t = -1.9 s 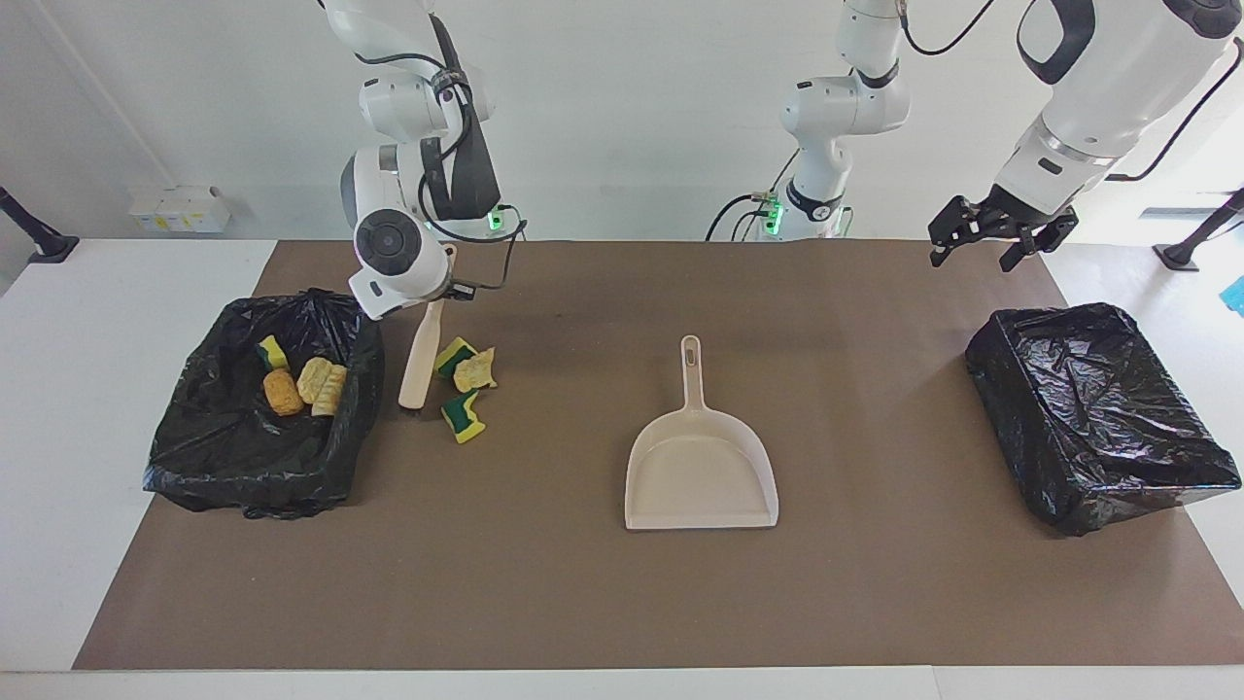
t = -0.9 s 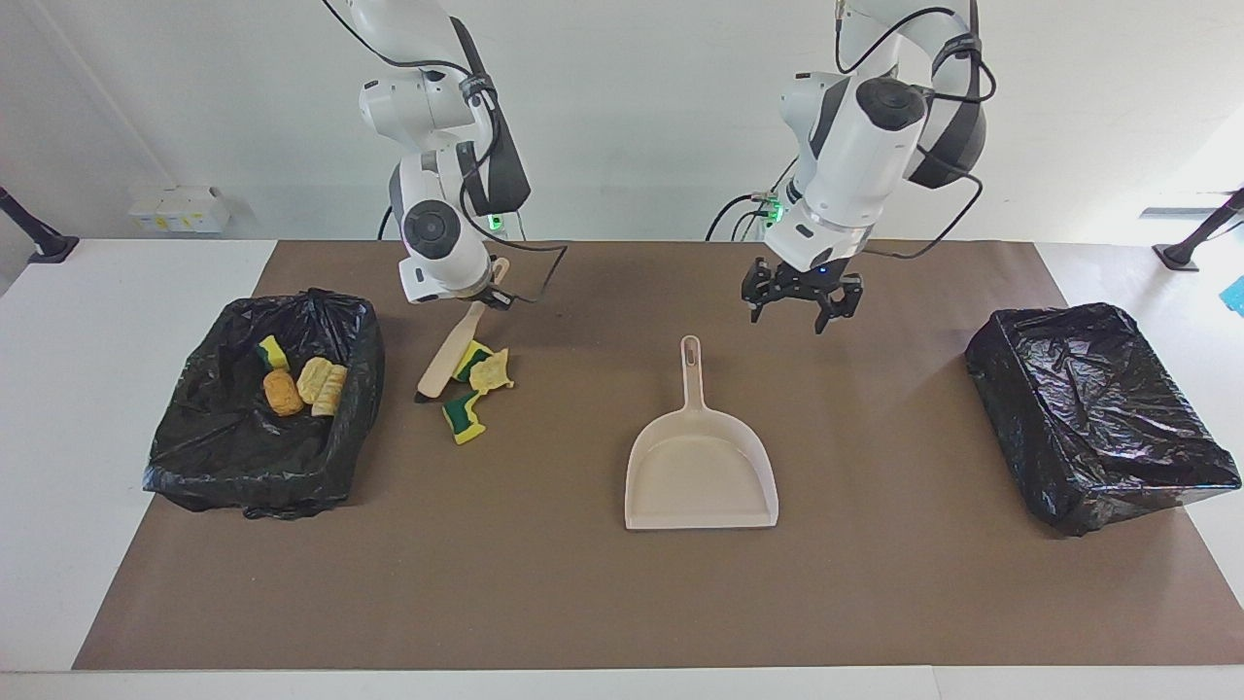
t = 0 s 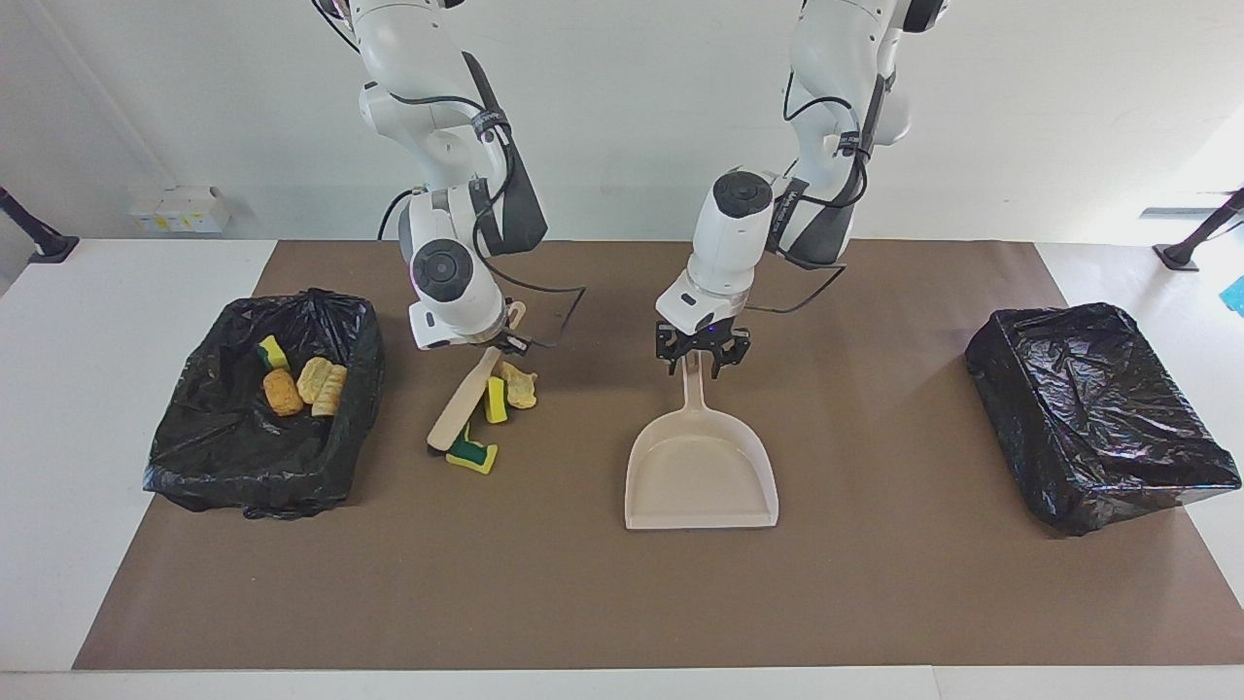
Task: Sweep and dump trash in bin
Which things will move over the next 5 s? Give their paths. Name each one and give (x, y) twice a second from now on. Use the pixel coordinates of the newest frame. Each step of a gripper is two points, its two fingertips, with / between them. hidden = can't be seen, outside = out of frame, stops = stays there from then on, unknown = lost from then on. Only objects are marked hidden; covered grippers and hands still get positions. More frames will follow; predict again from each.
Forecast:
beige hand brush: (472, 383) (472, 383) (468, 383) (466, 383) (465, 384) (465, 385) (465, 385) (465, 387) (473, 389) (500, 385) (552, 378)
beige dustpan: (700, 459) (700, 459) (693, 459) (690, 459) (683, 461) (704, 455) (715, 424) (712, 392) (710, 381) (703, 382) (700, 385)
yellow-green sponge: (470, 453) (470, 453) (470, 453) (470, 453) (470, 453) (470, 453) (470, 453) (472, 453) (488, 450) (528, 442) (590, 430)
yellow-green sponge: (494, 399) (494, 399) (492, 399) (492, 399) (492, 399) (492, 399) (492, 399) (491, 399) (495, 396) (519, 388) (572, 376)
pale yellow crumpled scrap: (517, 385) (517, 385) (516, 385) (515, 385) (515, 385) (515, 385) (515, 385) (515, 385) (521, 384) (541, 377) (586, 363)
robot's left gripper: (672, 372)/(714, 376) (672, 372)/(706, 375) (680, 374)/(700, 376) (678, 373)/(704, 376) (683, 374)/(700, 376) (732, 376)/(749, 383) (786, 350)/(800, 362) (794, 340)/(802, 355) (797, 339)/(803, 354) (788, 345)/(794, 359) (781, 346)/(788, 360)
robot's right gripper: (495, 343)/(508, 349) (494, 341)/(507, 348) (488, 341)/(501, 347) (488, 341)/(501, 347) (486, 341)/(500, 347) (486, 342)/(499, 347) (486, 342)/(499, 348) (485, 342)/(498, 348) (480, 343)/(494, 347) (495, 337)/(510, 337) (540, 330)/(554, 328)

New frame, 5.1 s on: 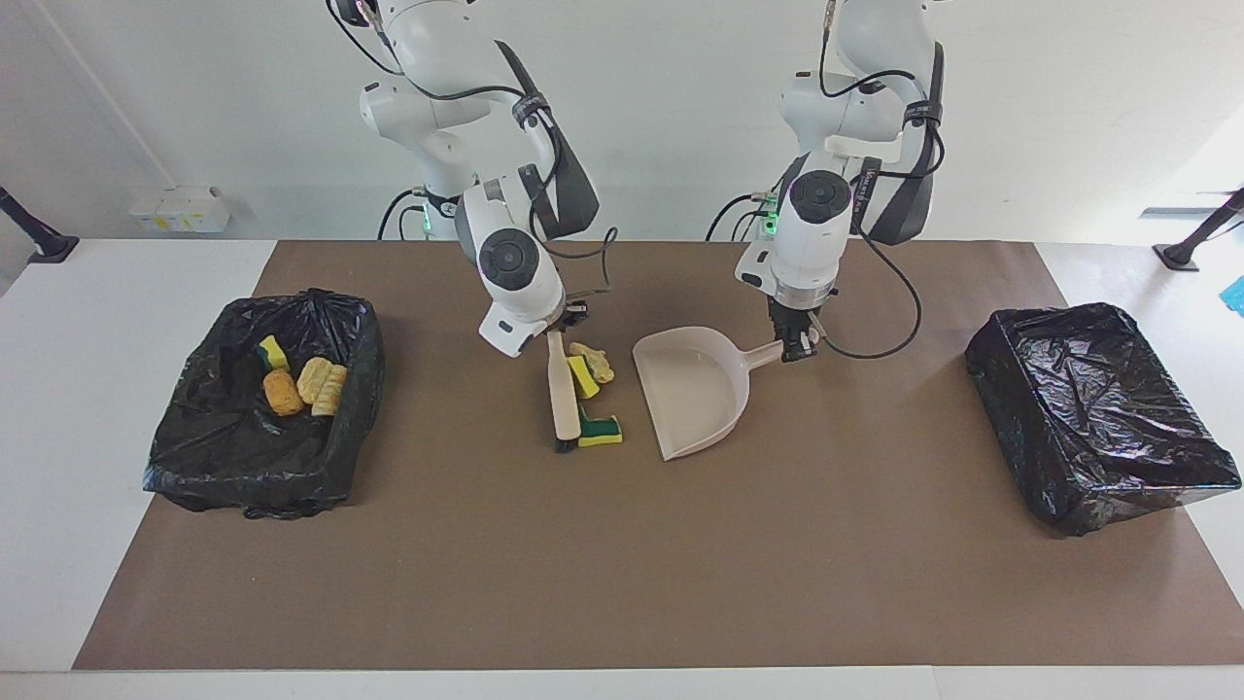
beige hand brush: (560, 377) (617, 379) (640, 380) (604, 363) (566, 346) (535, 327) (567, 328) (625, 334) (663, 341) (647, 339) (597, 343)
beige dustpan: (700, 385) (699, 386) (690, 391) (690, 391) (696, 384) (703, 369) (700, 363) (696, 362) (701, 373) (721, 381) (746, 381)
yellow-green sponge: (599, 430) (690, 424) (690, 424) (688, 423) (692, 415) (697, 400) (695, 394) (691, 393) (706, 404) (724, 414) (746, 414)
yellow-green sponge: (581, 375) (636, 363) (636, 362) (636, 364) (645, 357) (656, 342) (655, 336) (664, 334) (689, 344) (714, 350) (736, 348)
pale yellow crumpled scrap: (593, 362) (607, 348) (608, 352) (596, 357) (591, 356) (594, 354) (595, 357) (646, 366) (684, 377) (695, 381) (717, 381)
robot's left gripper: (781, 346)/(788, 360) (780, 347)/(787, 361) (768, 354)/(775, 367) (768, 354)/(775, 368) (778, 352)/(783, 366) (789, 344)/(793, 358) (784, 338)/(788, 352) (782, 341)/(786, 355) (787, 354)/(791, 368) (811, 363)/(815, 378) (835, 364)/(840, 379)
robot's right gripper: (547, 331)/(561, 329) (600, 333)/(614, 330) (627, 334)/(641, 330) (621, 317)/(636, 313) (573, 288)/(588, 292) (545, 275)/(558, 281) (581, 280)/(593, 284) (633, 291)/(646, 293) (666, 298)/(679, 298) (643, 294)/(657, 293) (593, 290)/(608, 290)

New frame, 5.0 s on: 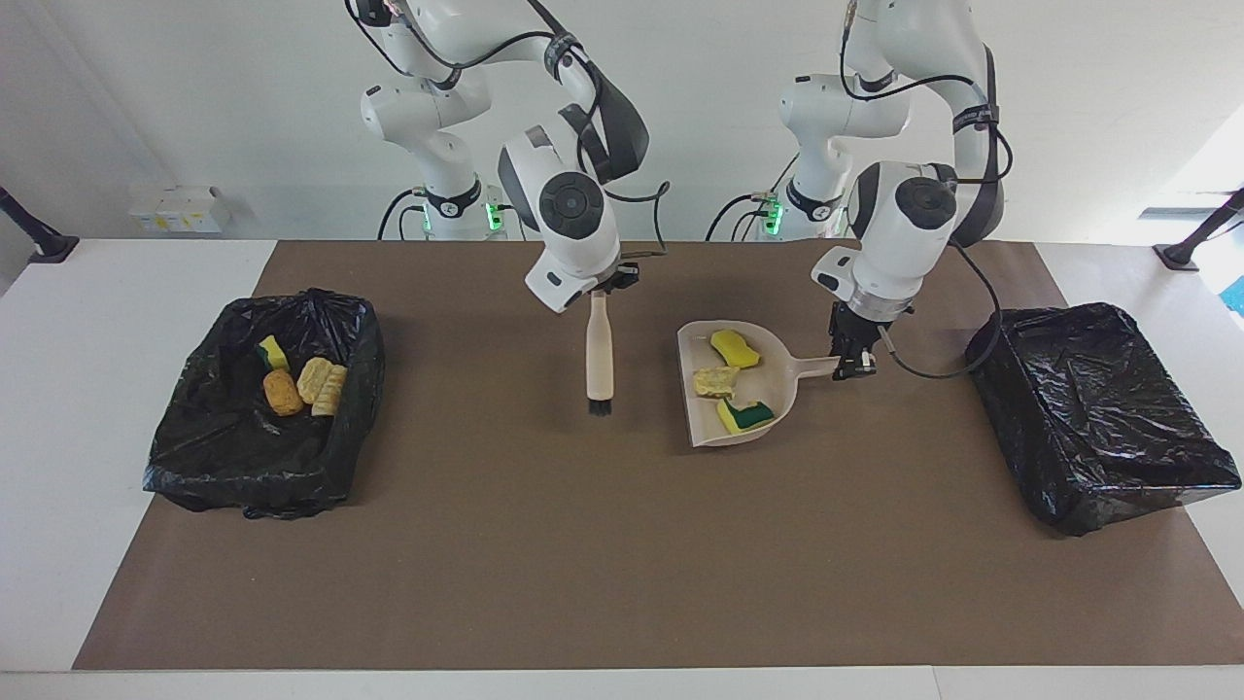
beige hand brush: (599, 342) (490, 361) (601, 313) (630, 295) stops
beige dustpan: (744, 381) (823, 366) (919, 344) (1021, 338) (1113, 336) (1153, 350) (1212, 335) (1197, 345) (1107, 361) (1008, 380) (916, 434)
yellow-green sponge: (744, 414) (825, 405) (925, 383) (1032, 375) (1119, 371) (1143, 395) (1191, 393) (1106, 417) hidden (1096, 420) (1096, 420)
yellow-green sponge: (735, 348) (808, 331) (900, 309) (999, 302) (1082, 305) (1108, 329) (1117, 358) (1119, 377) hidden (1120, 379) (1120, 379)
pale yellow crumpled scrap: (715, 381) (792, 366) (891, 344) (993, 340) (1066, 343) (1070, 371) (1056, 349) (1059, 348) hidden hidden (1057, 348)
robot's left gripper: (834, 364)/(839, 379) (919, 354)/(925, 370) (1014, 333)/(1023, 349) (1134, 316)/(1145, 332) outside outside outside outside outside (1116, 317)/(1132, 333) (987, 354)/(1005, 366)
robot's right gripper: (595, 290)/(610, 290) (491, 311)/(506, 312) (605, 264)/(619, 264) (629, 252)/(642, 252) (620, 250)/(633, 250) (625, 253)/(638, 253) (611, 259)/(658, 258) (490, 295)/(549, 294) (308, 295)/(375, 300) (279, 272)/(347, 278) (282, 272)/(350, 278)

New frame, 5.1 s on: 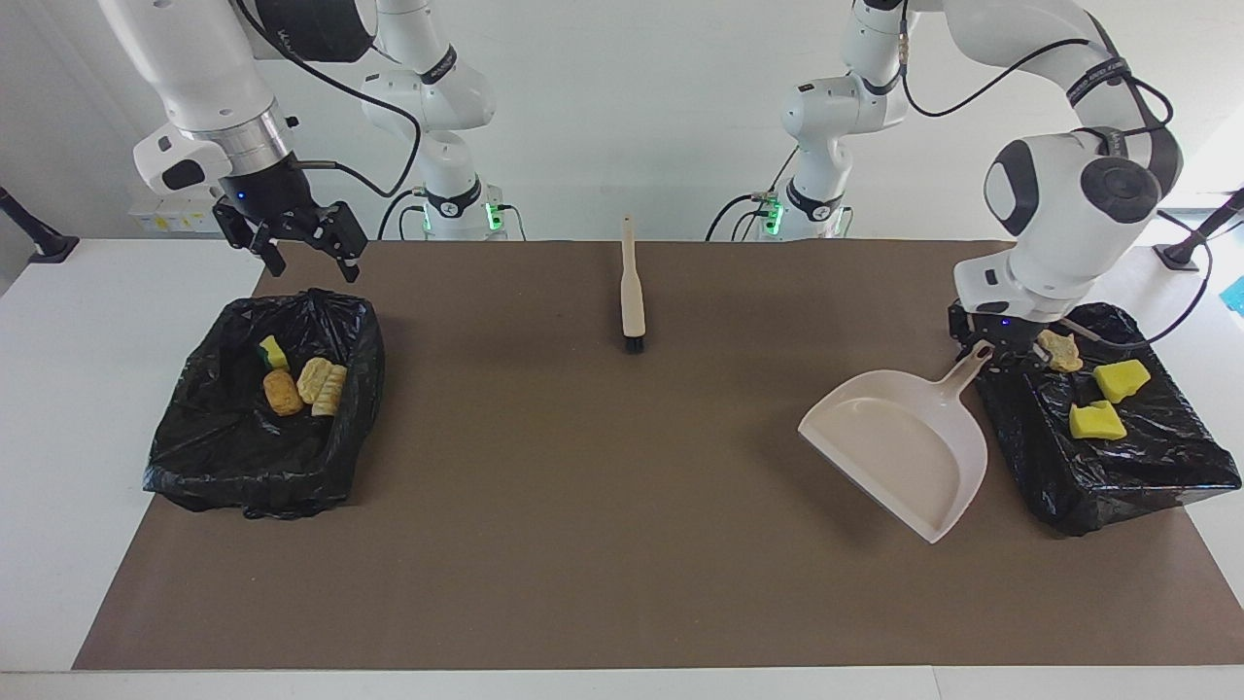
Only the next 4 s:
beige dustpan: (904, 441) (779, 462) (688, 462) (652, 478) stops
robot's left gripper: (969, 358)/(988, 370) (794, 367)/(813, 372) (655, 370)/(673, 370) (635, 404)/(673, 400) (715, 399)/(773, 396) (846, 374)/(910, 382) (920, 321)/(985, 332) (925, 294)/(990, 305) (939, 288)/(1007, 298)

